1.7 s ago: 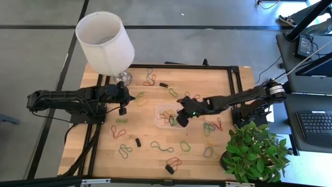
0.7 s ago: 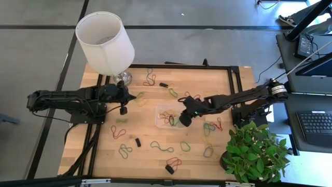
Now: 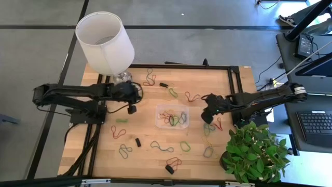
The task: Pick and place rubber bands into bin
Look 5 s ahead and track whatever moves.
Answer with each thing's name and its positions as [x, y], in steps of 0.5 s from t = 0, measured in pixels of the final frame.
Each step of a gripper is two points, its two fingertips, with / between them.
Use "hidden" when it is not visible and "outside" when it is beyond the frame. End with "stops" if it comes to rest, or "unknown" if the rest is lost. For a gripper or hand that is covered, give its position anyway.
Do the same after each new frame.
robot's left gripper: [142, 99]/[142, 99] [135, 99]/[135, 100] [134, 97]/[135, 99] [135, 97]/[137, 100] [136, 98]/[136, 98] [139, 98]/[139, 98] [138, 101]/[138, 101] [138, 100]/[138, 101] [134, 103]/[135, 104] [132, 105]/[135, 110] [131, 107]/[132, 110]

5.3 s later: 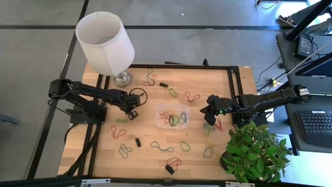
robot's left gripper: [131, 110]/[131, 110] [142, 104]/[142, 104] [166, 115]/[166, 115] [170, 124]/[170, 126] [169, 121]/[170, 125] [168, 118]/[169, 123] [156, 107]/[156, 107] [140, 112]/[140, 112] [131, 122]/[131, 122] [128, 129]/[127, 133] [127, 142]/[125, 147]
robot's right gripper: [200, 111]/[200, 111] [200, 111]/[200, 111] [200, 112]/[200, 111] [201, 112]/[201, 112] [201, 112]/[201, 112] [201, 112]/[201, 112] [202, 112]/[202, 112] [203, 113]/[203, 113] [207, 124]/[207, 124] [202, 133]/[202, 133] [203, 134]/[203, 134]

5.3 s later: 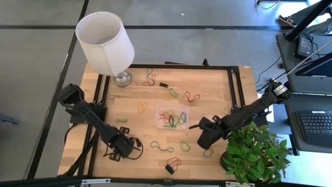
robot's left gripper: [124, 145]/[123, 149] [126, 147]/[126, 147] [141, 131]/[141, 131] [158, 107]/[158, 107] [164, 116]/[164, 116] [164, 115]/[163, 118] [159, 108]/[159, 110] [143, 107]/[143, 107] [137, 108]/[137, 108] stops
robot's right gripper: [203, 134]/[203, 134] [203, 134]/[203, 134] [202, 134]/[202, 134] [199, 135]/[199, 134] [198, 133]/[198, 133] [197, 130]/[197, 130] [196, 129]/[196, 129] [212, 122]/[212, 122] [219, 123]/[223, 122] [219, 124]/[222, 124] [216, 113]/[217, 113]

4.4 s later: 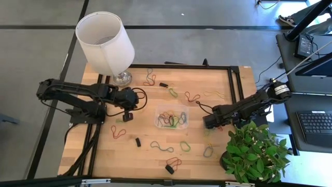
red rubber band: [218, 125] hidden hidden hidden hidden hidden [178, 114] stops
robot's left gripper: [137, 108]/[137, 108] [137, 107]/[137, 107] [138, 104]/[138, 104] [138, 104]/[138, 104] [138, 104]/[138, 104] [138, 104]/[138, 104] [138, 104]/[138, 104] [150, 96]/[150, 96] [163, 86]/[163, 86] [163, 75]/[163, 75] [160, 71]/[161, 73]
robot's right gripper: [218, 124]/[223, 123] [218, 116]/[218, 116] [203, 103]/[203, 103] [179, 105]/[179, 105] [177, 111]/[177, 110] [177, 113]/[179, 110] [184, 111]/[186, 108] [200, 107]/[200, 106] [197, 104]/[197, 103] [197, 96]/[197, 96] [198, 93]/[198, 93]

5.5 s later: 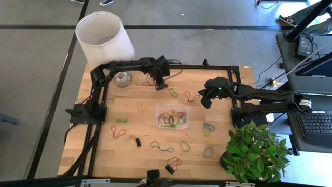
black rubber band bundle: [164, 85] hidden hidden hidden hidden hidden [167, 113] stops
robot's left gripper: [163, 80]/[163, 84] [163, 84]/[163, 87] [159, 86]/[159, 86] [167, 92]/[167, 92] [173, 112]/[173, 112] [169, 111]/[169, 114] [158, 101]/[158, 101] [144, 98]/[144, 98] [134, 95]/[134, 95] [132, 99]/[132, 99] [132, 99]/[132, 99]
robot's right gripper: [198, 93]/[198, 92] [198, 93]/[198, 92] [198, 93]/[198, 92] [198, 93]/[198, 93] [199, 93]/[199, 93] [200, 95]/[200, 95] [199, 94]/[199, 94] [193, 88]/[193, 88] [189, 93]/[189, 92] [187, 98]/[189, 96] [188, 101]/[189, 100]

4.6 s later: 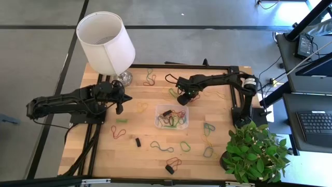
red rubber band: [192, 97] [193, 97] hidden hidden hidden hidden hidden hidden [176, 119] stops
robot's left gripper: [132, 99]/[132, 99] [132, 99]/[132, 99] [132, 99]/[132, 99] [132, 100]/[132, 100] [132, 102]/[132, 102] [132, 104]/[132, 104] [132, 104]/[132, 104] [132, 105]/[132, 105] [134, 110]/[134, 110] stops
robot's right gripper: [187, 99]/[190, 97] [188, 100]/[189, 100] [191, 90]/[191, 90] [180, 102]/[180, 102] [177, 119]/[177, 119] [170, 127]/[170, 127] [167, 126]/[170, 124] [173, 127]/[173, 127] [176, 119]/[176, 119] [180, 122]/[182, 119] [178, 118]/[180, 115]

